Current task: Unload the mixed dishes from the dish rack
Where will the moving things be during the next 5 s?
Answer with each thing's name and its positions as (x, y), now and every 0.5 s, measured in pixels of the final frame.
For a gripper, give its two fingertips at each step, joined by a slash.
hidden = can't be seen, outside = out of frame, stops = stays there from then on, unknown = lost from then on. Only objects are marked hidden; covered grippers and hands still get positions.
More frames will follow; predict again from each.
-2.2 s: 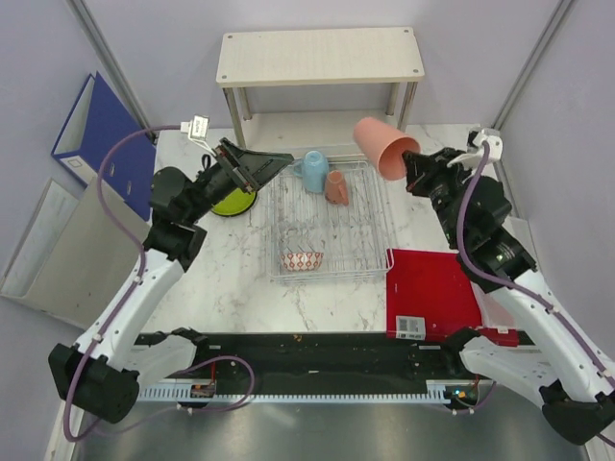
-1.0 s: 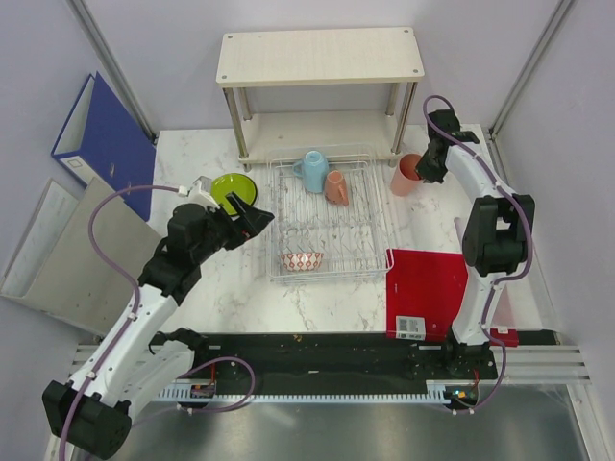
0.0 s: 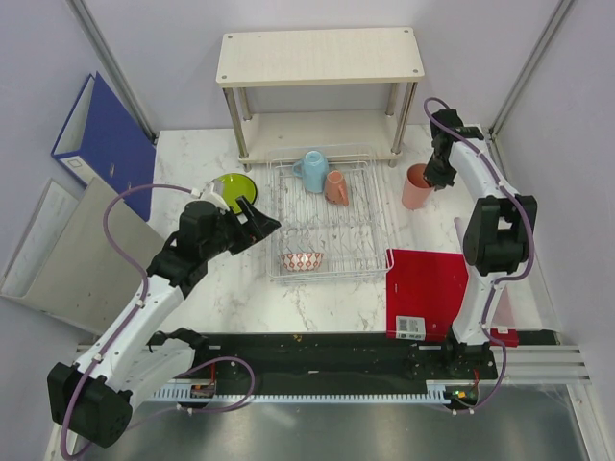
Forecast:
small salmon mug: (336, 187) (336, 187) (336, 187) (336, 187) (336, 187) (336, 187) (336, 187) (336, 187) (336, 187) (336, 181) (338, 167)
robot's left gripper: (258, 235)/(278, 223) (259, 236)/(279, 225) (260, 233)/(282, 222) (271, 181)/(297, 173) (307, 174)/(333, 167) (327, 186)/(352, 180) (325, 195)/(344, 189) (328, 203)/(341, 200) (334, 203)/(338, 202) (334, 192)/(338, 192) (339, 173)/(343, 172)
robot's right gripper: (435, 189)/(436, 190) (419, 189)/(440, 198) (416, 143)/(439, 156) (359, 191)/(381, 190) (360, 215)/(382, 213) (368, 207)/(390, 205) (368, 207)/(391, 206) (368, 210)/(391, 209) (369, 213)/(391, 212) (373, 203)/(396, 202) (391, 186)/(417, 191)

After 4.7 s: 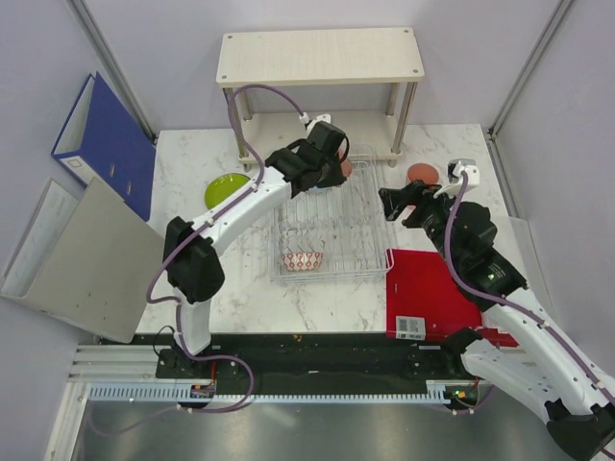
small salmon mug: (339, 165) (336, 168) (334, 171) (333, 186) (336, 193) (358, 181) (430, 149) (467, 146) (464, 164) (454, 182) (454, 186)
robot's left gripper: (338, 179)/(341, 178) (330, 172)/(333, 171) (337, 186)/(336, 185) (334, 204)/(333, 202) (337, 212)/(337, 210) (325, 205)/(317, 192) (298, 220)/(297, 203) (276, 223)/(286, 208) (272, 238)/(287, 221) stops
robot's right gripper: (382, 189)/(410, 190) (394, 189)/(419, 194) (378, 203)/(396, 204) (364, 197)/(379, 195) (345, 192)/(352, 191) (368, 183)/(370, 183) (458, 132)/(461, 133) (496, 142)/(498, 144) (473, 179)/(475, 181) (465, 192)/(466, 193) (455, 190)/(465, 198)

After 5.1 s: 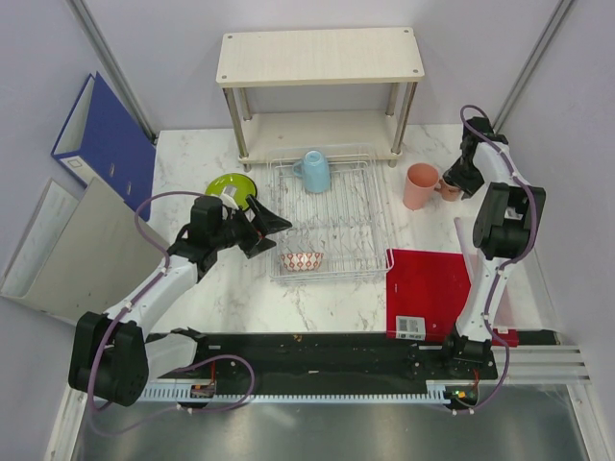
light blue mug: (313, 172) (313, 172) (313, 172) (313, 172) (313, 172) (313, 172) (312, 177) (309, 171) (322, 170) (330, 176) (335, 184)
robot's left gripper: (275, 242)/(289, 224) (275, 242)/(289, 224) (270, 230)/(288, 214) (288, 176)/(314, 165) (301, 167)/(329, 158) (301, 170)/(328, 161) (303, 172)/(327, 165) (296, 170)/(323, 164) (314, 161)/(334, 152) (335, 174)/(332, 161) (340, 184)/(333, 169)
robot's right gripper: (452, 189)/(465, 199) (460, 158)/(476, 172) (420, 110)/(435, 125) (357, 192)/(373, 192) (365, 202)/(383, 201) (365, 209)/(383, 208) (363, 210)/(381, 210) (366, 207)/(384, 207) (378, 201)/(397, 202) (375, 216)/(392, 215) (362, 208)/(376, 205)

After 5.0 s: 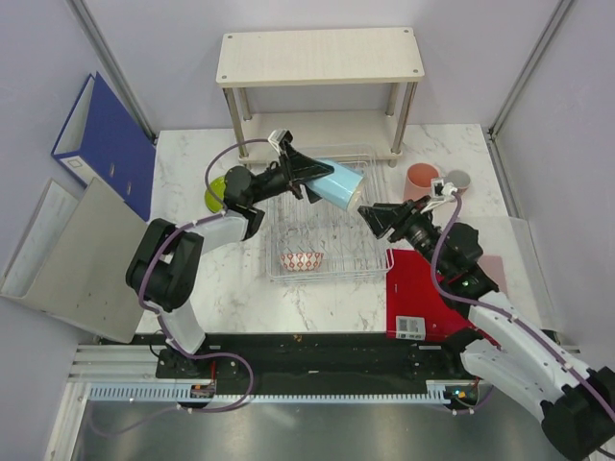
light blue mug: (335, 184) (340, 190) (340, 191) (344, 198) (344, 200) (345, 199) (346, 195) (346, 195) (349, 194) (351, 195) (364, 184)
robot's left gripper: (341, 184)/(334, 170) (346, 192)/(339, 178) (347, 194)/(341, 180) (351, 201)/(345, 186) (351, 204)/(345, 187) (350, 200)/(345, 180) (354, 197)/(348, 176) (353, 197)/(348, 176) (354, 196)/(349, 175) (359, 201)/(354, 177) (353, 198)/(347, 174)
robot's right gripper: (360, 208)/(374, 204) (353, 195)/(367, 192) (359, 192)/(368, 191) (358, 194)/(377, 190) (366, 193)/(367, 192) (368, 195)/(368, 195) (368, 194)/(369, 193) (359, 195)/(367, 192) (359, 188)/(365, 186) (359, 188)/(363, 186) (369, 191)/(372, 190)

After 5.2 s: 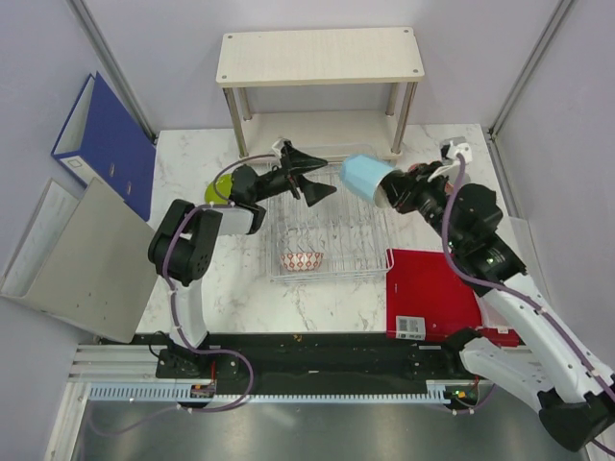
light blue mug: (368, 180) (449, 142) (507, 149) (501, 174) (495, 183) (488, 184) (488, 181) stops
robot's left gripper: (336, 188)/(328, 164) (324, 192)/(327, 178) (270, 206)/(293, 205) (265, 230)/(290, 228) (266, 236)/(292, 233) (270, 243)/(295, 238) (273, 245)/(297, 241) (273, 247)/(297, 243) (274, 248)/(298, 244) (267, 247)/(292, 243) (284, 230)/(305, 236)
robot's right gripper: (381, 173)/(385, 173) (469, 126)/(474, 129) (523, 159)/(525, 163) (512, 186)/(514, 190) (503, 194)/(506, 197) (495, 193)/(497, 197) (491, 186)/(496, 195) (495, 177)/(503, 190) (497, 167)/(506, 182) (462, 135)/(473, 152) (374, 176)/(384, 179)

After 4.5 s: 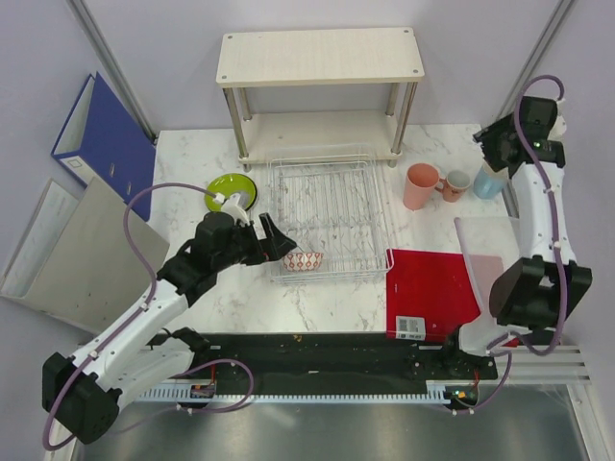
patterned bowl: (303, 261) (303, 261) (303, 261) (303, 261) (303, 261) (303, 261) (298, 266) (304, 253) (310, 234) (304, 237) (307, 232)
robot's left gripper: (270, 247)/(294, 243) (278, 230)/(300, 235) (302, 243)/(313, 256) (310, 250)/(315, 258) (313, 252)/(317, 259) (308, 256)/(313, 262) (315, 261)/(315, 261) (321, 249)/(321, 249) (328, 229)/(328, 229) (318, 244)/(318, 244) (327, 250)/(327, 250)
robot's right gripper: (478, 140)/(487, 156) (375, 169)/(386, 173) (360, 197)/(368, 194) (358, 205)/(366, 202) (352, 211)/(360, 209) (351, 214)/(359, 212) (351, 218)/(359, 216) (351, 217)/(359, 216) (353, 219)/(361, 218) (361, 204)/(375, 207) (348, 234)/(365, 233)

